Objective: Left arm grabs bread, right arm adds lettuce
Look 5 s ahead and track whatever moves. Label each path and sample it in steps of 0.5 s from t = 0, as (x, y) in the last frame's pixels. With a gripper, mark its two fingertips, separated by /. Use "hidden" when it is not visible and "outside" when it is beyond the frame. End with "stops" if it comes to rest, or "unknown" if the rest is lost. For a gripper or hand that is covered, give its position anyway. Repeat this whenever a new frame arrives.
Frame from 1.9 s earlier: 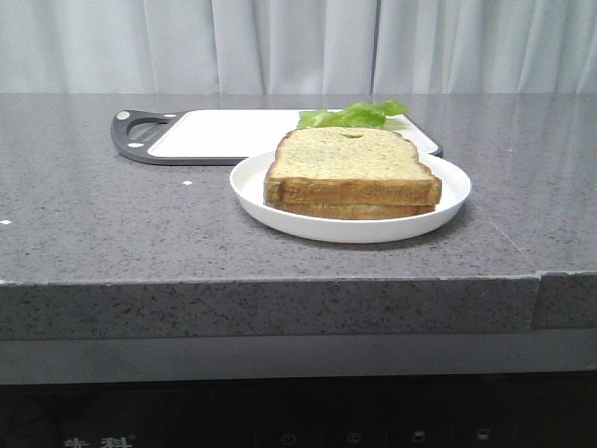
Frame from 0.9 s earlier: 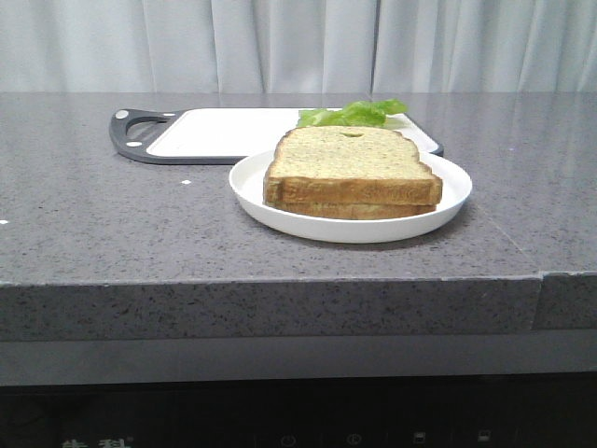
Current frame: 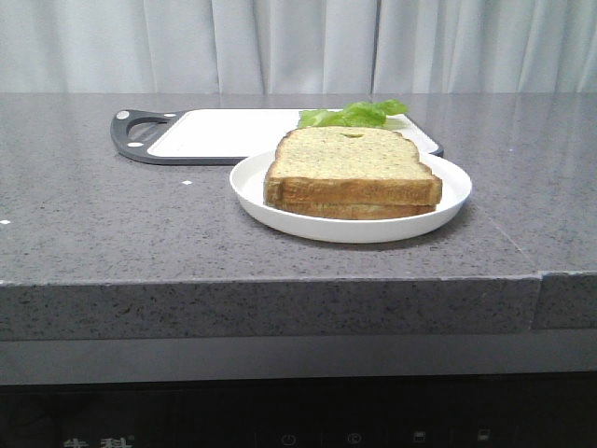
thick bread slice: (352, 167) (352, 167) (352, 167) (352, 168) (357, 167) (351, 148) (216, 38) (27, 13) (0, 0) stops
green lettuce leaf: (354, 119) (354, 119) (354, 119) (354, 119) (354, 119) (354, 119) (354, 119) (354, 119) (354, 119) (353, 119) (352, 103)
left gripper: outside outside (221, 111)/(320, 102) (255, 149)/(342, 145) (290, 159)/(329, 156) (300, 125)/(315, 120) outside outside outside outside outside
right gripper: outside outside outside outside outside outside outside outside (416, 66)/(474, 40) (360, 126)/(397, 106) (376, 109)/(383, 108)

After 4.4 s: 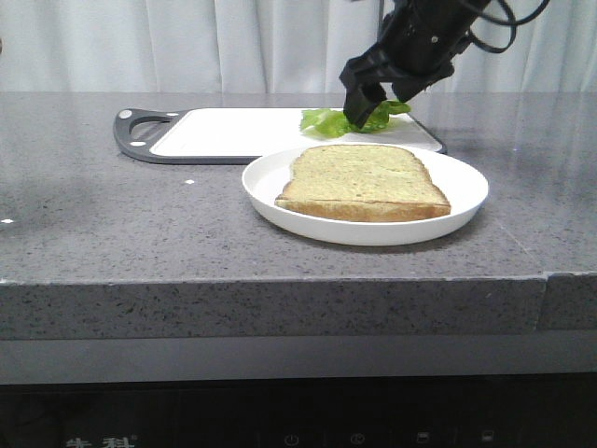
thick bread slice: (0, 0) (0, 0) (0, 0) (0, 0) (0, 0) (0, 0) hidden (0, 33) (154, 24) (346, 43) (383, 84)
green lettuce leaf: (354, 119) (351, 120) (354, 48) (371, 77) (363, 125) (362, 147) (361, 156) (361, 158) stops
left gripper: outside outside outside outside outside outside outside outside outside (322, 41)/(335, 20) (309, 67)/(331, 45)
right gripper: (355, 126)/(402, 101) (374, 126)/(382, 124) (380, 55)/(389, 54) (406, 89)/(415, 90) (397, 134)/(407, 136) (388, 151)/(400, 155) (383, 116)/(425, 110) outside outside outside outside

